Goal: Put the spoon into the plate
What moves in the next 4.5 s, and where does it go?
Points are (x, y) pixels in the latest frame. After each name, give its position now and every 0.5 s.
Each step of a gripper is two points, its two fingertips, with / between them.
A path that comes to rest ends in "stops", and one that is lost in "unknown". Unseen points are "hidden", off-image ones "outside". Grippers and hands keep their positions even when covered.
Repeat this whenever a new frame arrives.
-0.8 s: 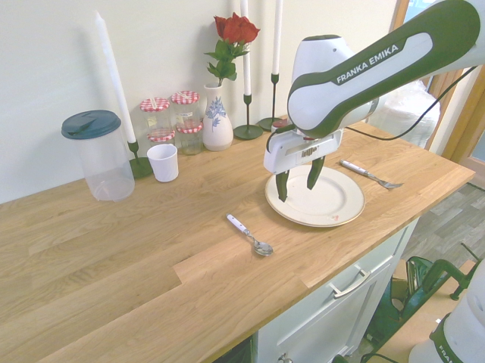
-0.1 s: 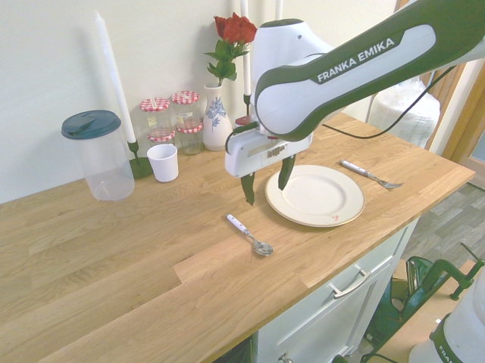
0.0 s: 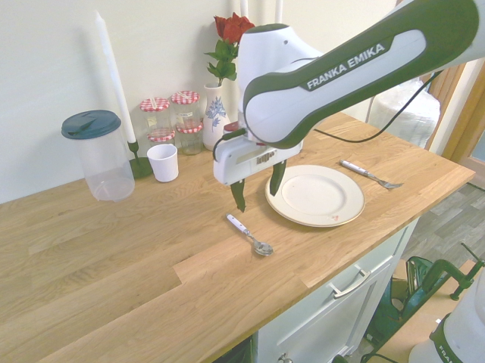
white-handled spoon: (250, 236) (250, 236) (250, 236) (250, 236) (246, 238) (245, 244) (251, 222) (294, 185) (321, 174) (324, 181)
robot gripper: (243, 212)/(273, 196) (220, 233)/(251, 216) (218, 238)/(249, 221) (220, 238)/(242, 225) (224, 236)/(235, 229) (229, 235)/(235, 231) (233, 212)/(239, 208) (279, 176)/(285, 173) (306, 167)/(312, 164) (310, 174)/(316, 171)

